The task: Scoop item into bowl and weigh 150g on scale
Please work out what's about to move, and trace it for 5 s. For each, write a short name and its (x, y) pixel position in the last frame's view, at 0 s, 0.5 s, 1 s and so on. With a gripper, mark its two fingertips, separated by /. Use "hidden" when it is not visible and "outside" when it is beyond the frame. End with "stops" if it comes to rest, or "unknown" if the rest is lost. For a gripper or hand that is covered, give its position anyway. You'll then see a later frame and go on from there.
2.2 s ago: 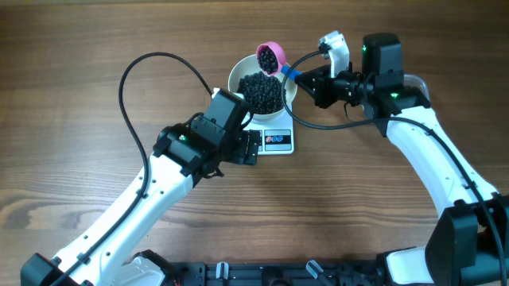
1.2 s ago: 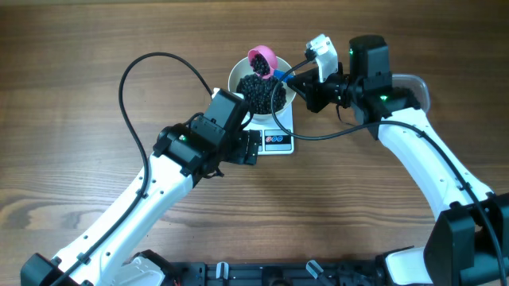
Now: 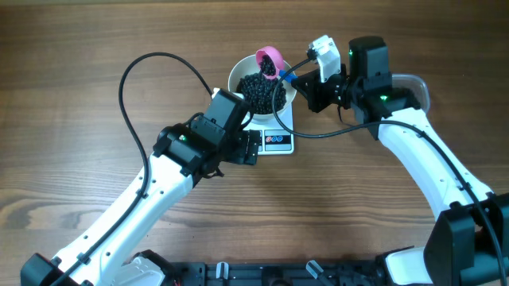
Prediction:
pink scoop with blue handle: (275, 65) (275, 62) (276, 59) (276, 56) (343, 45) (407, 60) (421, 85) (409, 94) (402, 95) hidden hidden
right gripper: (294, 79)/(292, 83) (295, 76)/(292, 81) (295, 73)/(292, 78) (295, 70)/(293, 75) (362, 59)/(359, 64) (422, 76)/(418, 80) (431, 98)/(427, 102) (415, 101)/(412, 105) (400, 99)/(398, 105) (386, 101)/(384, 107) (370, 87)/(368, 93)

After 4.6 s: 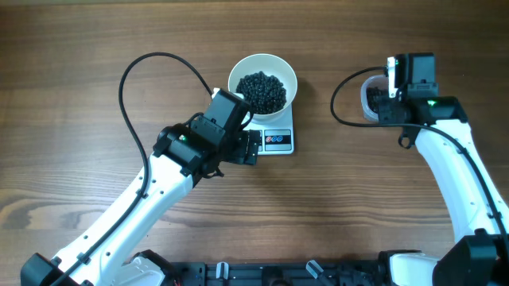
pink scoop with blue handle: hidden hidden hidden (312, 36) (285, 53) (278, 61) (283, 70) (283, 77) (278, 82) (266, 92) (261, 93)
right gripper: (383, 102)/(381, 107) (367, 84)/(365, 89) (352, 66)/(349, 71) (333, 59)/(329, 64) (307, 69)/(305, 74) (294, 77)/(292, 81) (296, 83)/(293, 87) (295, 88)/(292, 92) (290, 92)/(288, 97) (281, 101)/(278, 106) (276, 102)/(273, 107)

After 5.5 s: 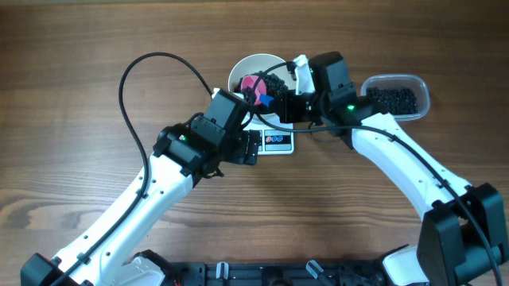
pink scoop with blue handle: (258, 92) (267, 79) (273, 69) (273, 74) stops
right gripper: (273, 100)/(270, 105) (283, 90)/(280, 94) (290, 82)/(287, 87) stops

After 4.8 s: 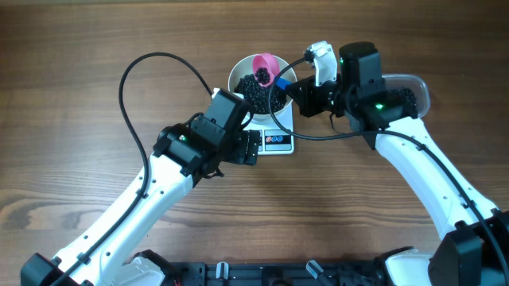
pink scoop with blue handle: (271, 73) (269, 74) (272, 69) (277, 64) (292, 54) (290, 57) (277, 69) (274, 73) (275, 70) (273, 76) (268, 76)
right gripper: (289, 84)/(286, 89) (288, 86)/(285, 91) (288, 82)/(286, 87) (293, 77)/(291, 82) (308, 69)/(305, 74) (309, 72)/(306, 77) (297, 83)/(295, 88) (293, 86)/(290, 91) (293, 83)/(289, 87) (293, 89)/(290, 94) (289, 88)/(286, 93)

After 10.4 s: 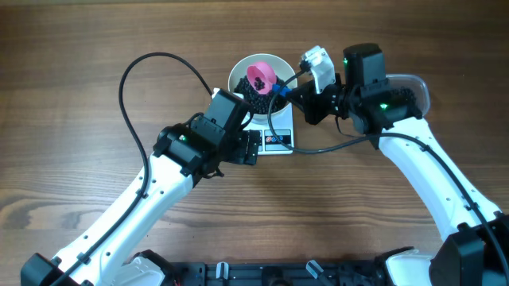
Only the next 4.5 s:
pink scoop with blue handle: (266, 79) (266, 79) (274, 73) (284, 66) (310, 60) (387, 62) (403, 97) (403, 103) stops
right gripper: (289, 91)/(286, 96) (287, 89)/(285, 94) (293, 86)/(291, 91) (301, 79)/(299, 84) (325, 73)/(322, 78) (399, 75)/(395, 79) (411, 100)/(407, 104) (409, 104)/(408, 110) (401, 108)/(418, 133) (400, 115)/(427, 149)

